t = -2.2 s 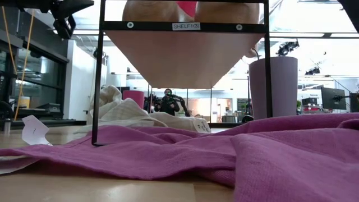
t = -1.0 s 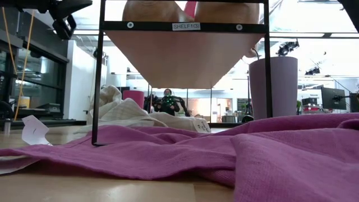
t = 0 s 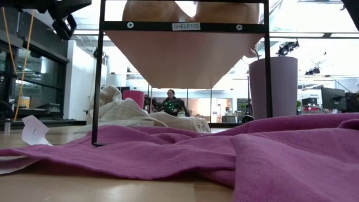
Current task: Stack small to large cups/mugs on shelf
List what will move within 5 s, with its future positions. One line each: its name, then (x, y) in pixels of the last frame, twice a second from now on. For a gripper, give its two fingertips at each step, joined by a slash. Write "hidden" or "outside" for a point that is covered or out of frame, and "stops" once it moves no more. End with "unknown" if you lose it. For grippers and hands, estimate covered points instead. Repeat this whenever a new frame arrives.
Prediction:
robot's right gripper: (209, 32)/(209, 32) (212, 26)/(212, 26) (230, 29)/(230, 29) (227, 23)/(227, 23) (225, 24)/(225, 24) (220, 29)/(220, 29) (216, 29)/(216, 29) (215, 28)/(215, 28) (215, 27)/(215, 27) (213, 28)/(212, 30) (212, 26)/(211, 29)

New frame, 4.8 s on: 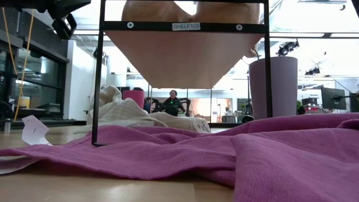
robot's left gripper: (91, 2)/outside (91, 2)/outside outside outside outside outside outside outside outside outside outside
robot's right gripper: (212, 28)/(211, 30) (209, 21)/(208, 24) outside outside outside outside outside outside outside outside outside

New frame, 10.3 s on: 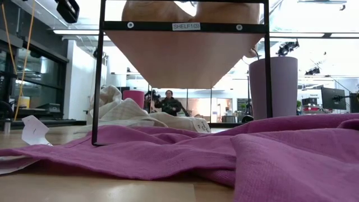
teal cup: hidden (187, 8) (179, 15) hidden hidden hidden hidden hidden hidden hidden hidden
robot's left gripper: outside outside outside outside outside (101, 0)/outside (101, 0)/outside (101, 0)/outside (101, 0)/outside (105, 7)/(103, 1) outside
robot's right gripper: outside (188, 16)/(188, 16) (178, 28)/(178, 28) (179, 31)/(179, 31) (183, 49)/(183, 49) (178, 51)/(178, 51) (176, 57)/(176, 57) (175, 58)/(175, 58) (175, 57)/(175, 58) (169, 54)/(169, 55) (153, 33)/(154, 35)

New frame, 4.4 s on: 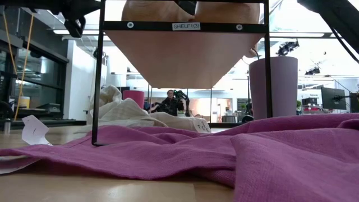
robot's left gripper: (105, 5)/outside outside (124, 14)/(122, 12) (144, 20)/(142, 18) (153, 28)/(149, 26) (156, 36)/(151, 35) (159, 45)/(154, 43) (158, 46)/(153, 46) (155, 46)/(154, 46) (136, 39)/(135, 39) (133, 15)/(133, 15)
robot's right gripper: (171, 55)/(171, 56) (158, 44)/(159, 45) outside outside outside outside outside outside outside outside outside

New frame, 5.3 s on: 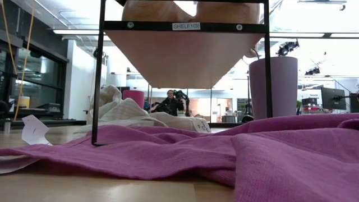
robot's left gripper: (130, 11)/(130, 11) (134, 14)/(134, 14) (141, 15)/(141, 15) (143, 20)/(143, 20) (144, 20)/(144, 20) (144, 21)/(144, 21) (145, 22)/(144, 22) (145, 22)/(144, 22) (145, 22)/(144, 22) (146, 22)/(146, 22) (147, 26)/(146, 26)

